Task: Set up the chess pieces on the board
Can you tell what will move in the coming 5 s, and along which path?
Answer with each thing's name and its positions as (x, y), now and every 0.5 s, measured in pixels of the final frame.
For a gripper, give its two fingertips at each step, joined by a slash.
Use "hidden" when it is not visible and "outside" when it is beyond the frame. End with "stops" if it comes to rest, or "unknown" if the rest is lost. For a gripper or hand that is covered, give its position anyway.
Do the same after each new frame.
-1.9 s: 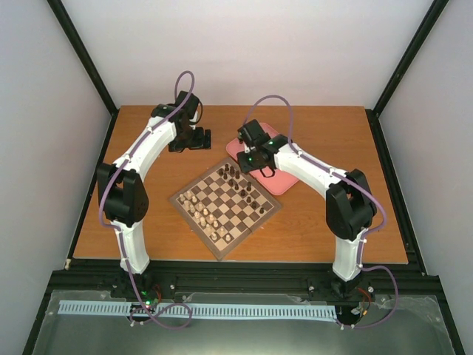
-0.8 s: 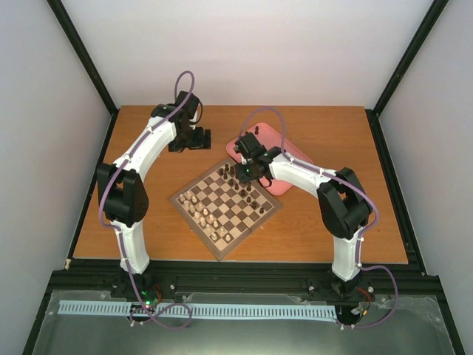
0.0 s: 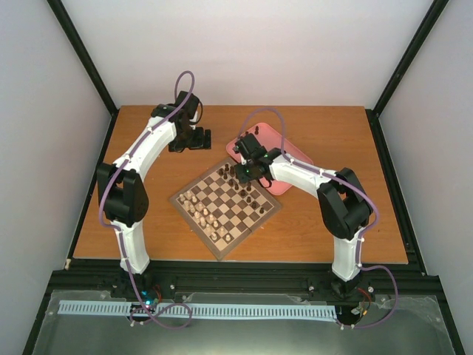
robot's left gripper: (182, 148)/(208, 147) (182, 149)/(208, 147) (182, 149)/(208, 147) (182, 150)/(208, 148) (182, 150)/(208, 148) (182, 150)/(208, 148) (182, 149)/(208, 147) (179, 141)/(205, 140) (182, 138)/(208, 137) (184, 138)/(211, 137) (185, 139)/(212, 138)
robot's right gripper: (242, 173)/(244, 172) (242, 174)/(244, 173) (242, 175)/(244, 174) (240, 177)/(245, 175) (239, 180)/(250, 175) (238, 158)/(252, 153) (248, 130)/(261, 127) (251, 129)/(262, 126) (255, 134)/(266, 132) stops

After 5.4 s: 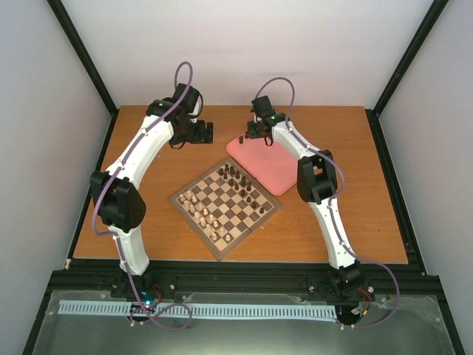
robot's right gripper: (252, 132)/(261, 130) (254, 128)/(262, 127) (253, 130)/(260, 129) (256, 129)/(261, 128) (258, 127)/(260, 127) (257, 126)/(259, 126) (269, 167)/(271, 167) (268, 184)/(271, 184) (258, 181)/(260, 181) (254, 185)/(257, 185) (254, 188)/(256, 188)

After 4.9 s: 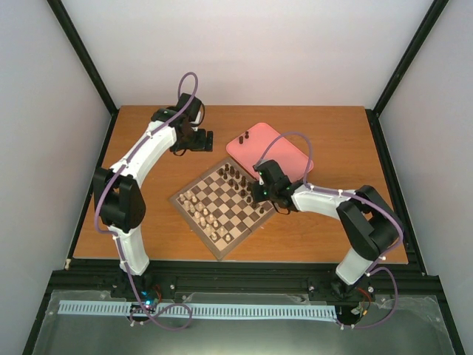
robot's right gripper: (254, 188)/(256, 187) (253, 187)/(256, 187) (254, 191)/(258, 190) (251, 192)/(256, 191) (253, 192)/(260, 190) (252, 190)/(260, 188) (249, 177)/(261, 172) (247, 168)/(258, 164) (246, 177)/(256, 173) (242, 178)/(252, 173) (240, 173)/(251, 168)

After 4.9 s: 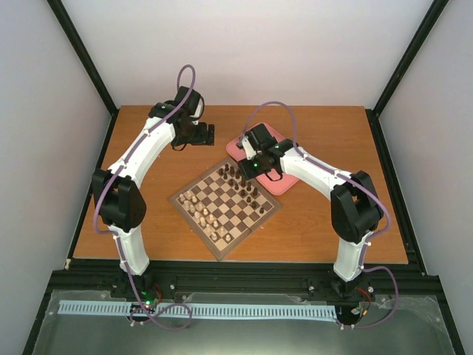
robot's right gripper: (240, 173)/(251, 168) (241, 172)/(252, 168) (239, 157)/(251, 152) (243, 131)/(255, 129) (241, 129)/(252, 127) (237, 134)/(246, 133) (236, 142)/(244, 141) (236, 139)/(243, 138) (239, 138)/(242, 138) (248, 131)/(252, 130) (265, 184)/(269, 183)

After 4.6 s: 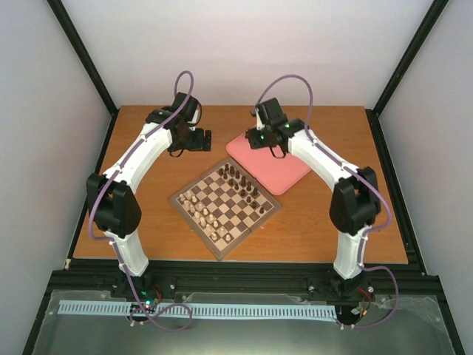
robot's right gripper: (253, 140)/(256, 139) (265, 187)/(268, 187) (262, 192)/(266, 191) (260, 195)/(263, 194) (259, 195)/(262, 195) (257, 196)/(266, 194) (249, 152)/(263, 150) (242, 135)/(254, 134) (242, 136)/(252, 135) (244, 134)/(248, 134) (246, 135)/(248, 134)

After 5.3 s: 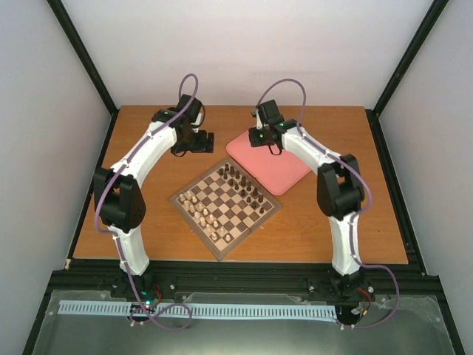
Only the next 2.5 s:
robot's right gripper: (254, 139)/(256, 138) (272, 181)/(274, 180) (271, 200)/(273, 200) (267, 201)/(269, 200) stops

